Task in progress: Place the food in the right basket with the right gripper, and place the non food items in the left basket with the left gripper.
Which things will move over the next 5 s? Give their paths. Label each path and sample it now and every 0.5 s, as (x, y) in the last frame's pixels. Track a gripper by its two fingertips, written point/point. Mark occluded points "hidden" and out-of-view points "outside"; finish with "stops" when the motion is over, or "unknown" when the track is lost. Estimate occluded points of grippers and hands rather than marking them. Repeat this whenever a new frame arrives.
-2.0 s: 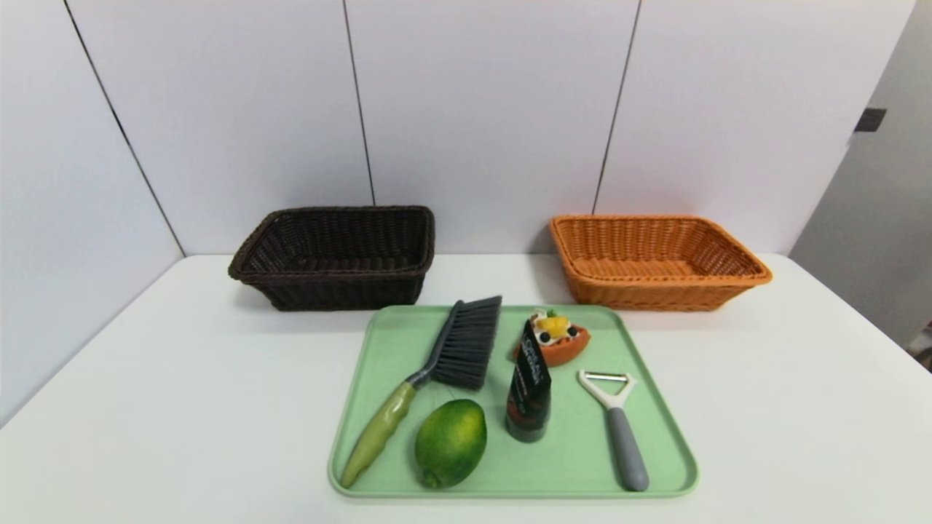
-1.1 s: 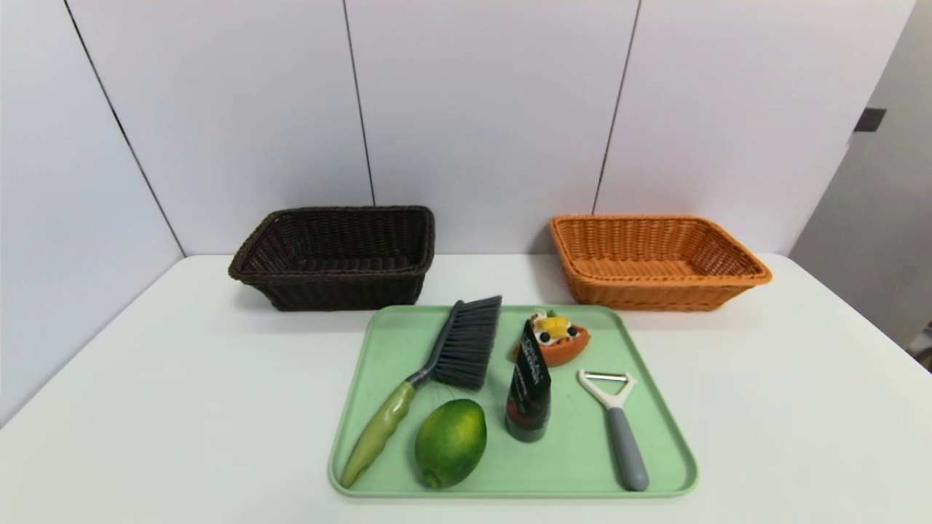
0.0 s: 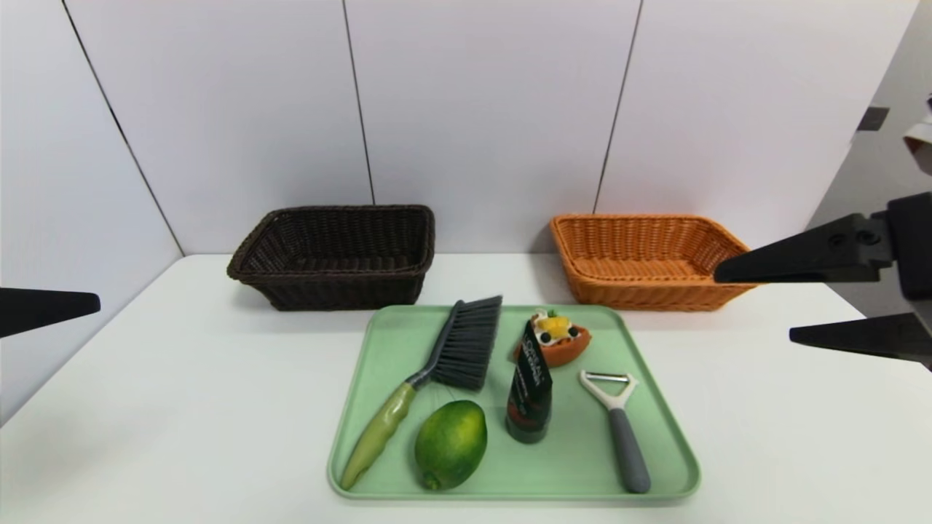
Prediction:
black L'Oreal tube: (529, 383) (529, 383) (529, 383) (529, 383) (529, 383) (529, 383) (529, 383) (529, 383) (529, 382) (530, 381) (536, 366)
robot's left gripper: outside/(84, 301) (61, 321)/(156, 311) (74, 372)/(168, 366) (65, 399)/(160, 396) (49, 420)/(144, 419) (32, 417)/(128, 417) (25, 418)/(120, 419) (26, 421)/(121, 423) (23, 427)/(117, 429) (24, 438)/(117, 441) (17, 448)/(108, 454)
robot's right gripper: (719, 289)/(796, 342) (668, 356)/(758, 385) (614, 419)/(707, 411) (558, 502)/(644, 454) (515, 456)/(601, 418) (508, 453)/(592, 417) (489, 423)/(569, 391) (500, 407)/(577, 382) (484, 400)/(560, 377) (509, 398)/(545, 387) (523, 375)/(538, 371)

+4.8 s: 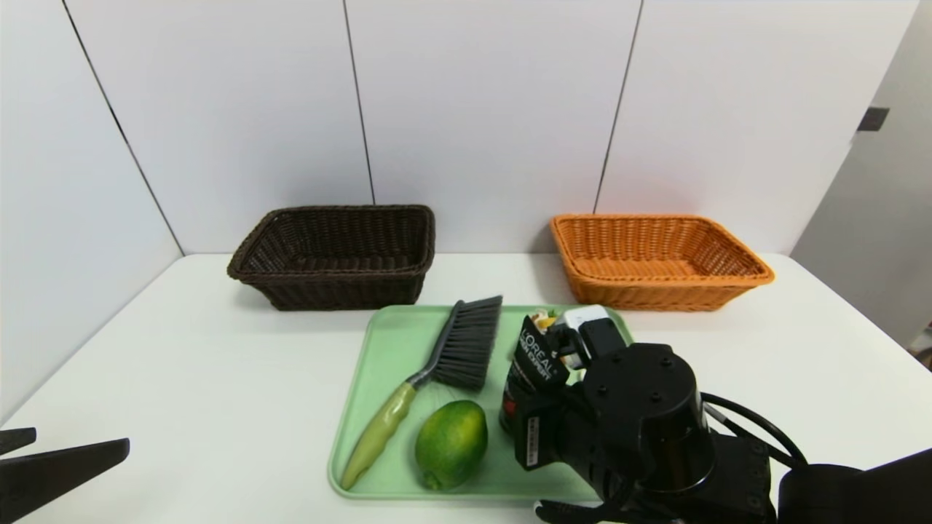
black L'Oreal tube: (532, 378) (544, 347) (517, 224) (452, 136) (420, 158) (411, 205) (386, 239) (373, 258) stops
robot's left gripper: (21, 442)/(113, 447) (8, 459)/(98, 468) (3, 449)/(90, 458) (4, 418)/(89, 422) (7, 402)/(98, 402) (6, 419)/(97, 421) (4, 420)/(94, 423) outside/(77, 437) outside/(45, 486) outside outside
robot's right gripper: (520, 383)/(534, 379) (529, 352)/(545, 348) (497, 242)/(513, 240) (433, 138)/(448, 140) (406, 164)/(418, 166) (401, 206)/(418, 207) (385, 198)/(428, 201) (371, 135)/(443, 149) (444, 281)/(530, 317) (451, 365)/(548, 419) (431, 400)/(522, 460)

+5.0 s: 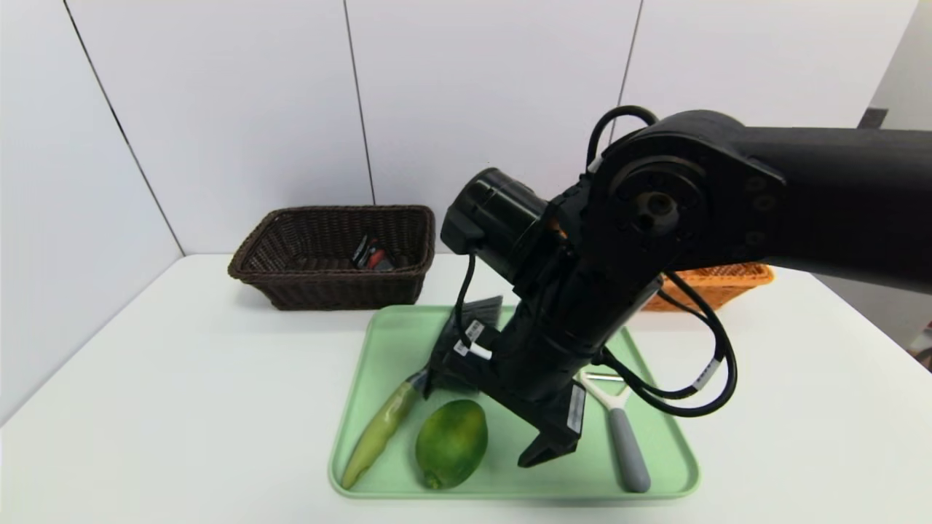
green lime: (451, 442) (451, 442) (451, 442) (458, 432) (465, 422) (548, 264) (604, 213) (625, 228) (617, 249) stops
robot's right gripper: (431, 400)/(522, 460) (421, 416)/(504, 471) (420, 423)/(502, 476) (431, 437)/(480, 469) (438, 414)/(486, 442) (526, 222)/(565, 250) (616, 171)/(641, 200) (612, 225)/(636, 249) (604, 244)/(634, 271) (601, 225)/(640, 258) (602, 164)/(658, 193)

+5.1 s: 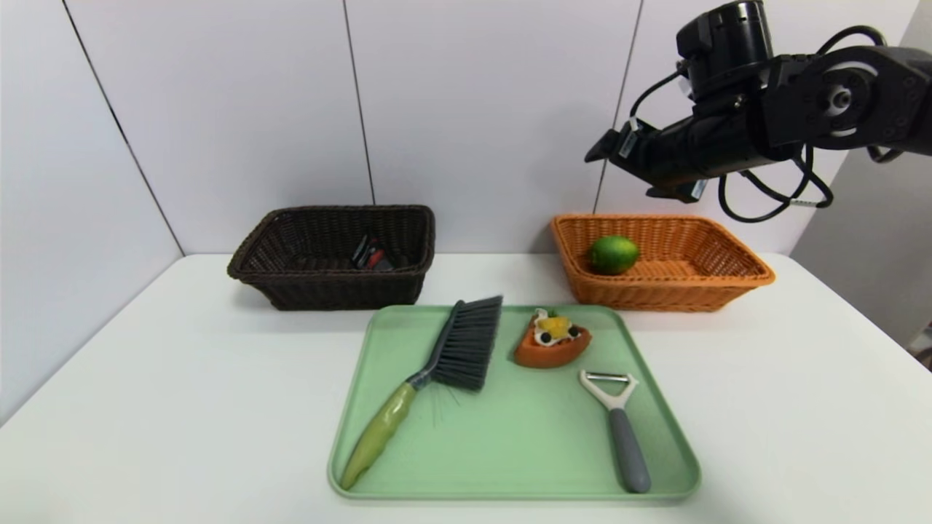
fruit-topped cake slice: (552, 341) (552, 341) (552, 341) (552, 341) (552, 341) (552, 341) (552, 341) (551, 341) (550, 332) (544, 272) (604, 222)
robot's right gripper: (593, 161)/(653, 191) (588, 215)/(660, 245) (545, 281)/(622, 303) (523, 318)/(596, 339) (528, 327)/(598, 348) (526, 328)/(594, 349) (528, 329)/(592, 348) (540, 334)/(578, 345) (539, 323)/(576, 333) (531, 260)/(568, 266) (597, 207)/(634, 216)

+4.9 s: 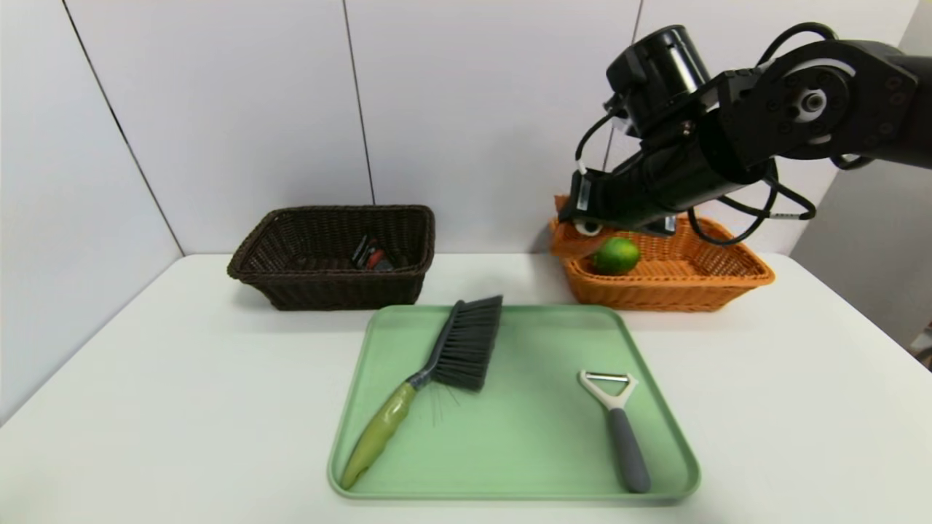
fruit-topped cake slice: (581, 227) (662, 211) (677, 237) (681, 253) (683, 261) (690, 265) (698, 268) stops
robot's left gripper: outside outside outside outside outside outside outside (3, 422)/(82, 434) (159, 373)/(252, 376) (311, 364)/(412, 376) (426, 342)/(535, 353)
robot's right gripper: (574, 217)/(611, 224) (657, 203)/(692, 214) (679, 235)/(711, 247) (674, 253)/(704, 265) (664, 251)/(711, 268) (661, 240)/(718, 259) (656, 194)/(725, 218) (721, 196)/(824, 221) (910, 337)/outside (891, 329)/outside (843, 281)/outside

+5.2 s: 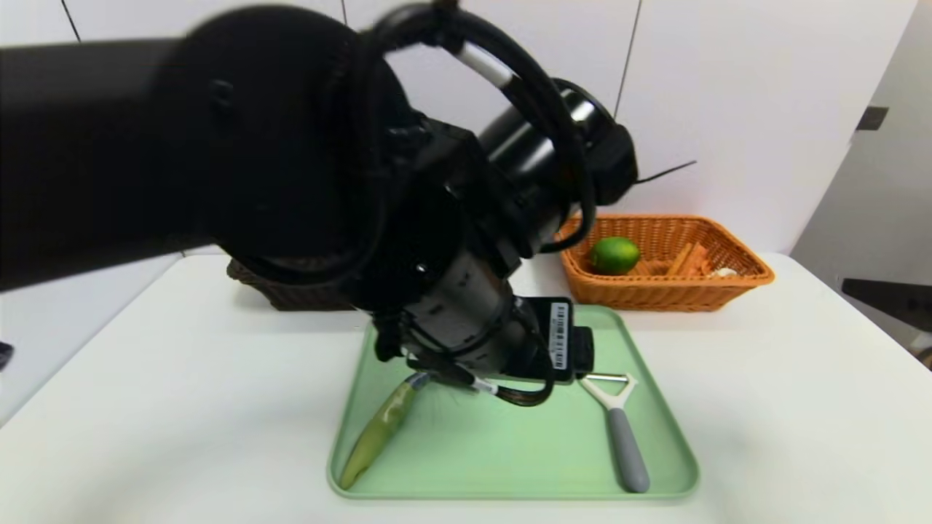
gray and white peeler: (619, 426) (619, 426) hidden hidden hidden hidden hidden hidden hidden hidden (466, 215)
robot's left gripper: (470, 359)/(578, 368) (529, 376)/(638, 380) (559, 386)/(668, 407) (571, 396)/(673, 418) (573, 410)/(670, 432) (571, 420)/(663, 442) (578, 428)/(647, 446) (605, 438)/(618, 441) (600, 420)/(614, 424) (578, 315)/(596, 317) (367, 196)/(380, 194)
robot's right gripper: (859, 294)/outside (885, 345)/outside (901, 365)/outside (904, 379)/outside (909, 383)/outside (913, 387)/outside (914, 386)/outside (920, 381)/outside (923, 385)/outside (924, 385)/outside (918, 394)/outside

